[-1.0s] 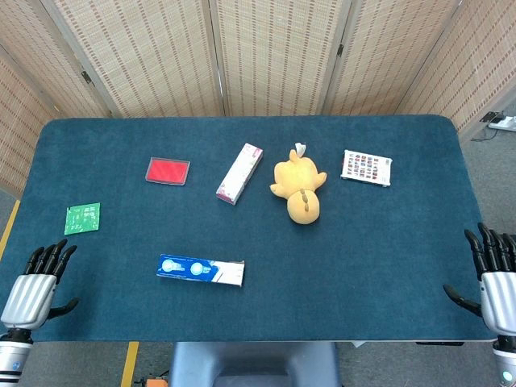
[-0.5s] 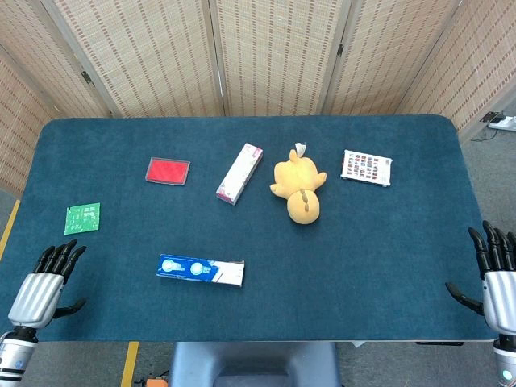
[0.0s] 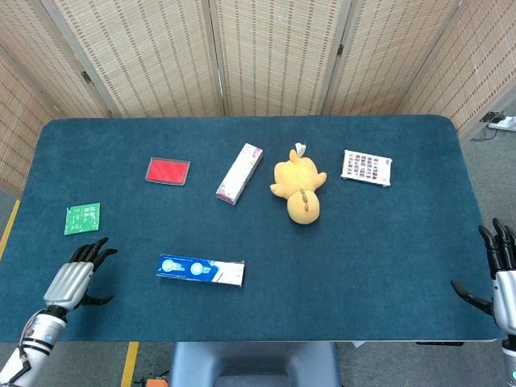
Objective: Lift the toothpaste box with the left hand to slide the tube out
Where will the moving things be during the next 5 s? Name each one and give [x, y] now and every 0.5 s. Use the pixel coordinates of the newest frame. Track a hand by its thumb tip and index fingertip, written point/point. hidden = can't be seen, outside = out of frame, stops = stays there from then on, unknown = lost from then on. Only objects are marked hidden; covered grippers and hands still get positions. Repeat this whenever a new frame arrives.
blue and white toothpaste box: [201, 270] [201, 270] [201, 270] [201, 270] [201, 270] [201, 270] [197, 269] [201, 258] [202, 234] [179, 217] [164, 210]
left robot hand: [113, 297]/[117, 251] [142, 292]/[147, 249] [154, 290]/[159, 249] [161, 282]/[164, 247] [165, 280]/[167, 251] [167, 279]/[169, 253] [163, 275]/[165, 250] [167, 262]/[171, 235] [173, 239]/[178, 212] [158, 226]/[163, 198] [145, 219]/[152, 191]
right robot hand: [451, 281]/[480, 226] [464, 281]/[499, 227] [476, 283]/[514, 229] [478, 284]/[514, 230] [478, 284]/[514, 230] [478, 284]/[514, 230] [485, 286]/[514, 232] stops

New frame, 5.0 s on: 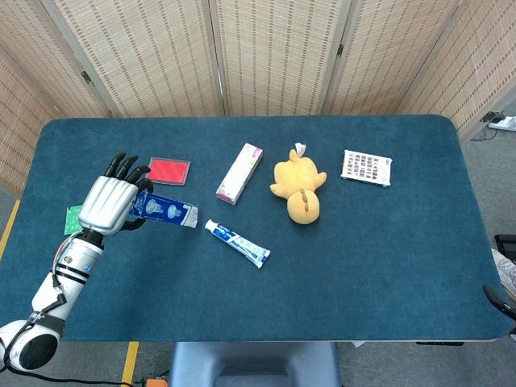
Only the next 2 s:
blue and white toothpaste box: [164, 210] [145, 213] [150, 223] [164, 240] [164, 242]
left robot hand: [145, 219]/[152, 191] [126, 223]/[129, 195] [119, 233]/[115, 207] [126, 254]/[126, 218] [118, 260]/[119, 210]

